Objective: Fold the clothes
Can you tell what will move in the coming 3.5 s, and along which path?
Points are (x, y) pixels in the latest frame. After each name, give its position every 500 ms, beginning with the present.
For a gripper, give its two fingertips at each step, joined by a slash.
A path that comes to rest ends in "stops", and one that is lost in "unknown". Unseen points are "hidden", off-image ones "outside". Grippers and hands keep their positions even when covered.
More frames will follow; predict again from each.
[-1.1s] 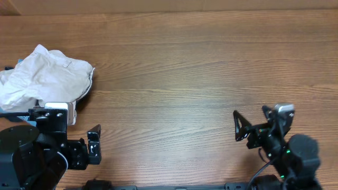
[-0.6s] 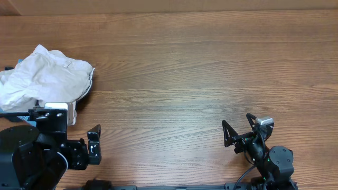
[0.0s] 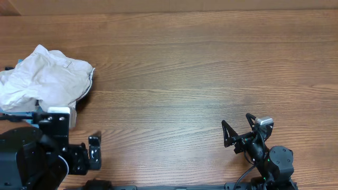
robot's left gripper: (61, 132)/(100, 133) (82, 116)/(115, 120) (101, 116)/(128, 122) stops

